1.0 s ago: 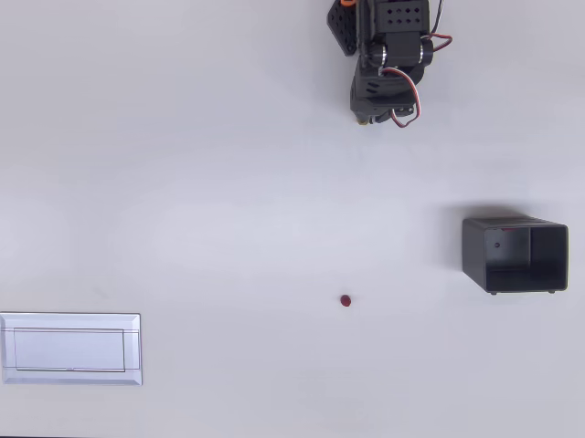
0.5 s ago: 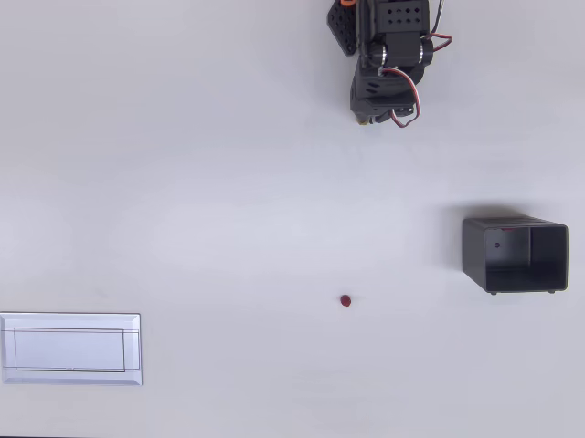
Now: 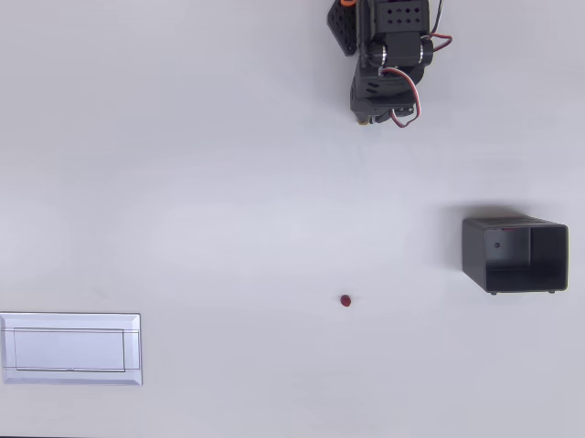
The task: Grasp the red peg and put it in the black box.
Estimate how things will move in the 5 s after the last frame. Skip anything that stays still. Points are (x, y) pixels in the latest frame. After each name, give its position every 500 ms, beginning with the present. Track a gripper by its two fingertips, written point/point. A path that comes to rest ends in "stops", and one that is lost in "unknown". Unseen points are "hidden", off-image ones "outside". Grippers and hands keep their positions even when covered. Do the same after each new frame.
black robot gripper: (364, 123)/(371, 122) (357, 150)/(365, 150) (353, 178)/(361, 178) (350, 207)/(366, 207) (347, 240)/(379, 243) (343, 258)/(385, 260) (338, 277)/(388, 277) (334, 293)/(383, 295) (331, 302)/(381, 303) (331, 303)/(377, 305) (331, 302)/(365, 305)

